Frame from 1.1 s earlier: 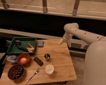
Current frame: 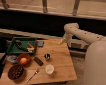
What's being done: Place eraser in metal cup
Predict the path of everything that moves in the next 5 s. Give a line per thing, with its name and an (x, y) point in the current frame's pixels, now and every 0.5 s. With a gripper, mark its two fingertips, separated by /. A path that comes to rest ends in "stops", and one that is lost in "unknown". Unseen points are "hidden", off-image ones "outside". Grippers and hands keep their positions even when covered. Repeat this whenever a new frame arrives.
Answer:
robot's right gripper: (60, 45)/(70, 47) (60, 45)/(70, 47) (60, 45)/(70, 46) (56, 46)/(66, 44) (47, 50)/(57, 46) (42, 53)/(51, 48) (44, 54)/(53, 48) (39, 54)/(48, 48) (35, 55)/(42, 48) (33, 57)/(41, 50) (33, 59)/(40, 52)

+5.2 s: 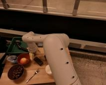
black rectangular eraser: (38, 61) (38, 61) (38, 61) (38, 61) (38, 61) hidden hidden hidden hidden (44, 50) (48, 50)
robot's right gripper: (33, 60)/(40, 53) (34, 60)/(41, 53) (33, 60)/(41, 53) (34, 61)/(41, 54) (34, 61)/(41, 54) (37, 59)/(40, 57) (38, 58)/(38, 57) (38, 56)/(39, 56) (40, 50)/(40, 49) (44, 43)/(45, 42) (49, 44)/(49, 43)

